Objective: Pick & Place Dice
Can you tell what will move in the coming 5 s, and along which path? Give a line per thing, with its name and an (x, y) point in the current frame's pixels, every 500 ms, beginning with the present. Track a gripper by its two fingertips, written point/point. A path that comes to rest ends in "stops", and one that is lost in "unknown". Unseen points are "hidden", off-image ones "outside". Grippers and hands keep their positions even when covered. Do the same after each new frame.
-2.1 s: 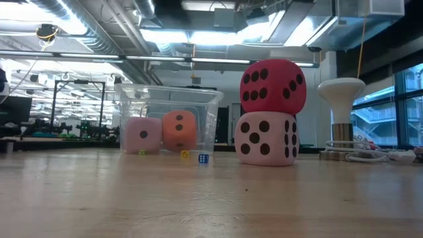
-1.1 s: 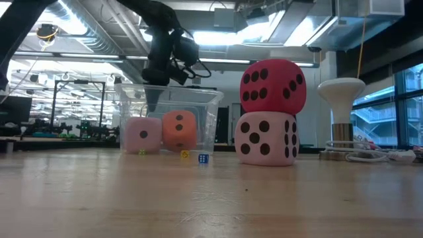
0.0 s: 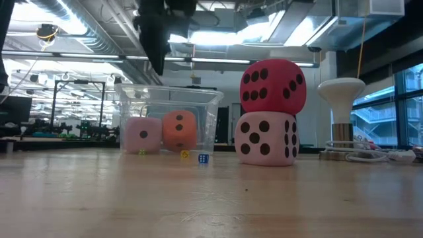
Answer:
robot's left gripper: (160, 76)/(158, 74) (128, 104)/(128, 104) (141, 114)/(141, 114) (160, 67)/(161, 67) (131, 76)/(136, 75) (119, 114)/(128, 115) (126, 133)/(133, 135) (141, 148)/(145, 151) (144, 154)/(146, 158) (139, 163)/(139, 165) (140, 166)/(140, 166)

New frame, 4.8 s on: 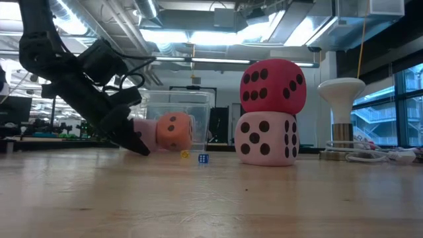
robot's left gripper: (133, 170)/(133, 170) (172, 128)/(172, 127) (190, 63)/(190, 62) (180, 46)/(180, 45) (167, 90)/(168, 90) (159, 105)/(159, 105) (158, 111)/(158, 111) (159, 111)/(159, 111) (159, 110)/(159, 112) (163, 102)/(168, 98) (169, 53)/(169, 44)

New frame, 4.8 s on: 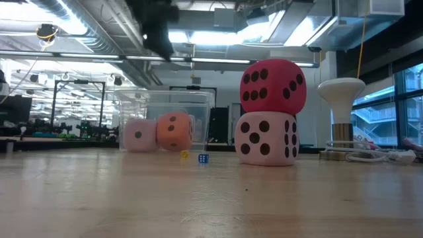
robot's left gripper: (170, 61)/(172, 55) (168, 63)/(170, 55) (155, 108)/(157, 107) (177, 133)/(178, 133) (184, 150)/(188, 152) (181, 153)/(185, 155) (185, 159)/(189, 160) (186, 166)/(188, 167) (185, 168)/(186, 168) (171, 179)/(172, 179) (162, 172)/(162, 173)

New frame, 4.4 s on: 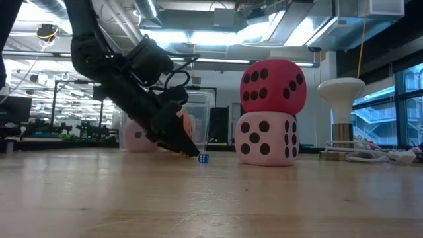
robot's left gripper: (174, 178)/(176, 179) (164, 170)/(164, 172) (158, 175)/(158, 175) (165, 158)/(165, 158) (181, 73)/(181, 73) (165, 47)/(166, 47) (156, 90)/(156, 90) (150, 114)/(150, 114) (149, 114)/(150, 114) (152, 113)/(154, 113) (151, 106)/(155, 106)

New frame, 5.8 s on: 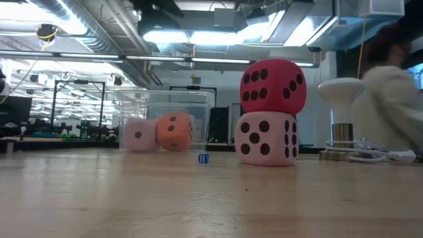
large red foam die: (273, 87) (273, 87) (273, 87) (272, 87) (267, 87) (266, 87) (272, 73) (276, 39) hidden hidden hidden
robot's left gripper: (180, 26)/(183, 17) outside (175, 2)/outside (172, 6)/outside (172, 5)/outside (172, 5)/outside outside outside outside outside outside
robot's right gripper: outside outside (281, 40)/(259, 32) (284, 80)/(258, 66) (275, 98)/(260, 89) (273, 96)/(263, 89) (274, 71)/(270, 70) (272, 19)/(275, 25) outside outside outside

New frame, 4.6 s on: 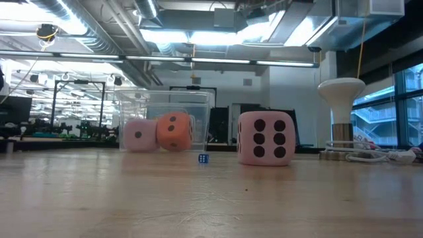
large red foam die: hidden hidden hidden hidden hidden hidden hidden (178, 63) (164, 83) (152, 100) (149, 104)
robot's left gripper: outside outside outside outside outside outside outside (178, 37)/(179, 35) (169, 83)/(170, 82) (155, 88)/(155, 89) (153, 89)/(152, 90)

